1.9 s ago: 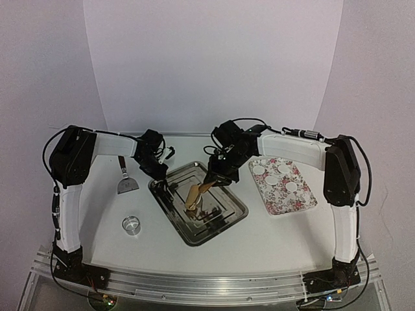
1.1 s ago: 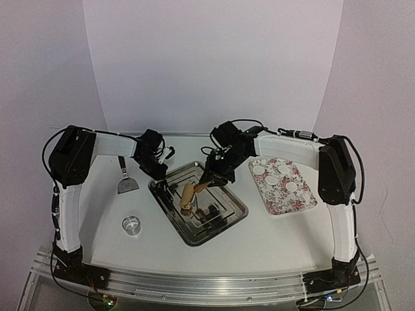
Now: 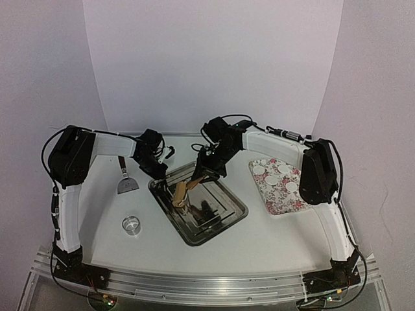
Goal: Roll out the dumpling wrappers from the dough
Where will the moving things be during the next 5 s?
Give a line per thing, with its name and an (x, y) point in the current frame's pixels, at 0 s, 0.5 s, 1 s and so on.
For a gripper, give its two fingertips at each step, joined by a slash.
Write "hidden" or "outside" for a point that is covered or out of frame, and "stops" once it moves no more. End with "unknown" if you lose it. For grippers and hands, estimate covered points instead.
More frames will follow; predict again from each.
wooden dough roller: (188, 189) (189, 190) (196, 191) (202, 193) (209, 195) (212, 194) (216, 193) (218, 189) (218, 187) (215, 189) (214, 190)
white dough piece: (182, 198) (182, 199) (187, 198) (193, 198) (200, 199) (204, 199) (207, 200) stops
left gripper: (160, 181)/(163, 179) (160, 181)/(163, 179) (159, 181)/(162, 178) (159, 181)/(162, 178) (155, 181)/(159, 180) (157, 176)/(162, 175) (160, 171)/(165, 170) (167, 180)/(178, 178) (165, 191)/(179, 187) (150, 198)/(164, 192) (151, 196)/(162, 190)
right gripper: (192, 179)/(200, 183) (193, 181)/(202, 185) (202, 184)/(210, 187) (211, 186)/(218, 189) (217, 187)/(225, 191) (219, 185)/(227, 189) (221, 183)/(229, 187) (222, 178)/(230, 182) (222, 177)/(231, 180) (219, 177)/(227, 180) (218, 178)/(226, 181)

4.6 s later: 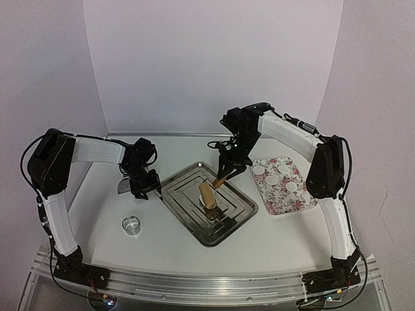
wooden dough roller: (214, 189) (214, 190) (214, 191) (213, 192) (210, 192) (206, 191) (212, 191) (223, 190) (227, 189) (230, 184) (231, 177)
white dough piece: (208, 200) (207, 200) (205, 200) (204, 201) (201, 201) (197, 201) (196, 200) (198, 199) (197, 197) (200, 195) (204, 195)
left gripper: (147, 199)/(161, 193) (151, 195)/(162, 189) (156, 191)/(163, 185) (160, 188)/(163, 181) (160, 188)/(163, 181) (160, 187)/(164, 181) (160, 187)/(164, 181) (160, 187)/(163, 181) (164, 182)/(167, 177) (172, 176)/(175, 173) (172, 178)/(180, 176)
right gripper: (219, 178)/(226, 180) (218, 179)/(226, 181) (218, 180)/(225, 182) (217, 181)/(225, 183) (214, 181)/(222, 183) (211, 180)/(219, 183) (218, 180)/(225, 183) (230, 180)/(237, 183) (234, 179)/(241, 182) (236, 174)/(244, 177) (237, 167)/(246, 170)

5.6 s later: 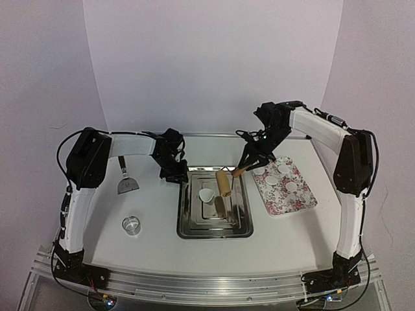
wooden dough roller: (233, 178) (226, 183) (220, 188) (224, 201) (221, 204) (209, 210) (209, 211) (217, 210) (225, 208) (233, 207) (240, 206)
metal baking tray: (215, 202) (212, 214) (209, 225) stops
white dough piece: (206, 195) (207, 204) (209, 214) (209, 214) (208, 216) (204, 218) (206, 218) (212, 217) (217, 216) (223, 215) (227, 215)
left gripper: (181, 183)/(187, 181) (188, 188)/(194, 186) (196, 192)/(200, 190) stops
right gripper: (239, 167)/(246, 170) (233, 172)/(241, 176) (228, 178)/(235, 181) (231, 190)/(238, 193) (228, 193)/(235, 196) (218, 199)/(225, 202) (218, 201)/(225, 203) (226, 199)/(233, 202) (235, 199)/(241, 203) (245, 198)/(251, 202) (251, 197)/(258, 202)

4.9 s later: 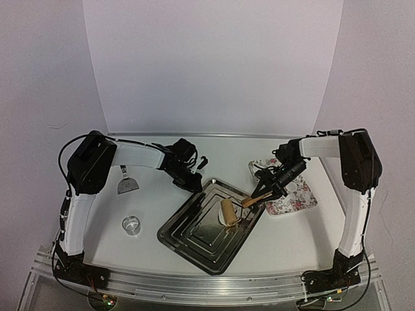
wooden dough roller: (240, 206) (237, 207) (241, 206) (235, 207) (230, 209) (225, 211) (220, 213) (215, 214) (211, 216) (210, 217) (215, 216)
white dough piece: (227, 215) (225, 216) (226, 215) (223, 217) (218, 220) (215, 222) (210, 224) (205, 226) stops
right gripper: (252, 197)/(258, 201) (250, 198)/(256, 202) (253, 198)/(259, 202) (247, 198)/(253, 202) (241, 200)/(248, 204) (237, 201)/(244, 205) (231, 203)/(238, 207) (225, 204)/(232, 208) (219, 205)/(227, 209) (219, 206)/(227, 210) (224, 206)/(232, 210)

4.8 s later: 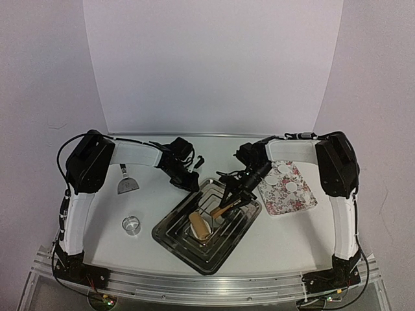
wooden dough roller: (211, 217) (216, 217) (209, 220) (208, 221) (207, 223) (203, 225) (204, 224) (221, 215) (234, 198) (233, 183) (225, 186)
metal baking tray: (207, 225) (207, 225) (207, 225) (206, 225) (206, 225) (206, 225) (206, 225) (206, 223) (206, 215) (205, 209) (205, 209)
white dough piece: (200, 229) (204, 228) (200, 231) (199, 232) (198, 234) (195, 236) (195, 235) (204, 229) (199, 224) (197, 217) (196, 216)
left gripper: (195, 192)/(198, 190) (195, 192)/(198, 190) (194, 192)/(198, 190) (194, 192)/(198, 190) (194, 192)/(198, 190) (194, 192)/(198, 190) (192, 192)/(196, 190) (191, 192)/(195, 189) (194, 184)/(198, 181) (182, 169)/(193, 167) (168, 176)/(181, 175)
right gripper: (220, 207)/(228, 210) (226, 206)/(234, 210) (220, 209)/(227, 213) (218, 211)/(226, 214) (216, 212)/(224, 215) (211, 214)/(219, 217) (211, 213)/(219, 216) (230, 204)/(237, 208) (239, 187)/(247, 190) (239, 174)/(247, 176) (232, 176)/(239, 178)

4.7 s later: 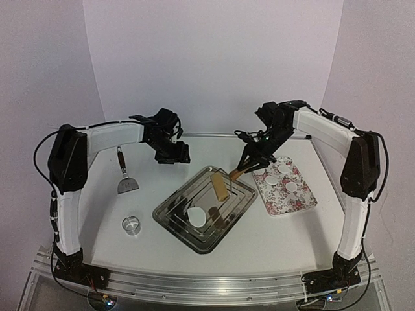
wooden dough roller: (230, 179) (221, 190) (212, 200) (204, 207) (199, 207) (198, 207) (200, 207) (209, 204) (204, 206) stops
metal baking tray: (205, 209) (205, 209) (205, 209) (206, 210) (207, 211) (208, 212) (210, 212) (212, 212) stops
left gripper: (174, 163)/(189, 162) (164, 185)/(177, 183) (155, 208)/(165, 204) (152, 218)/(157, 216) (154, 215)/(158, 214) (155, 213)/(159, 212) (157, 212)/(161, 210) (159, 212)/(163, 210) stops
right gripper: (237, 170)/(245, 172) (228, 180)/(235, 182) (218, 190)/(225, 192) (209, 197)/(216, 199) (204, 197)/(211, 199) (203, 197)/(210, 199) (206, 197)/(214, 199) (216, 193)/(224, 196) (211, 195)/(219, 198) (210, 196)/(217, 198) (207, 196)/(215, 199)

